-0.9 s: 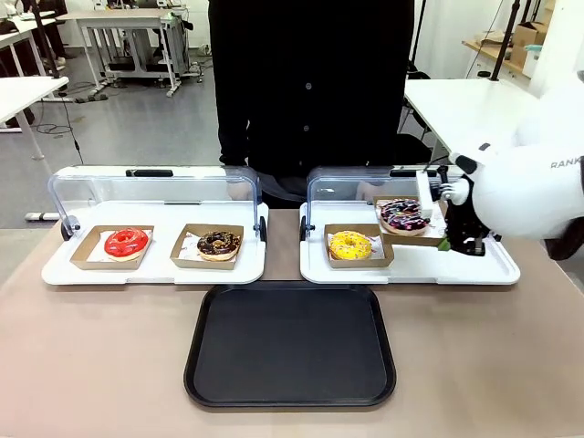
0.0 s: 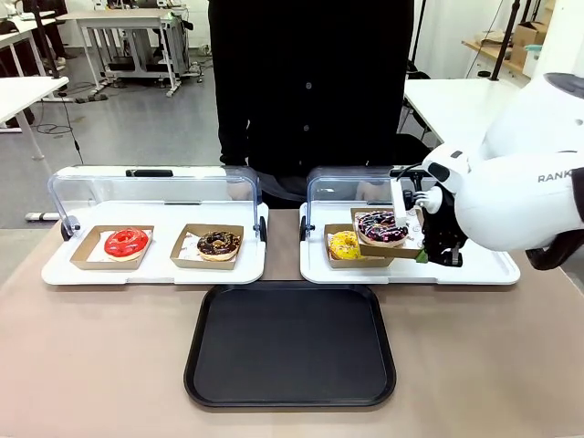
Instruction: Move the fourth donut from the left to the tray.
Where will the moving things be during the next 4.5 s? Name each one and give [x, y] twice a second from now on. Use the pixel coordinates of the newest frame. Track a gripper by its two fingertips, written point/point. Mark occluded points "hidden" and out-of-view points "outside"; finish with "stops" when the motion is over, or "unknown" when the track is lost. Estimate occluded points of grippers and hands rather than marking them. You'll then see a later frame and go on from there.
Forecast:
chocolate sprinkle donut in cardboard box: [390, 232] [341, 265] [292, 298] [283, 312] [285, 320] stops
robot's right gripper: [419, 260]/[420, 261] [359, 288]/[359, 289] [318, 333]/[318, 334] [313, 351]/[313, 352] [315, 355]/[315, 356] [316, 337]/[316, 372] [320, 319]/[318, 367] [328, 306]/[323, 360] stops

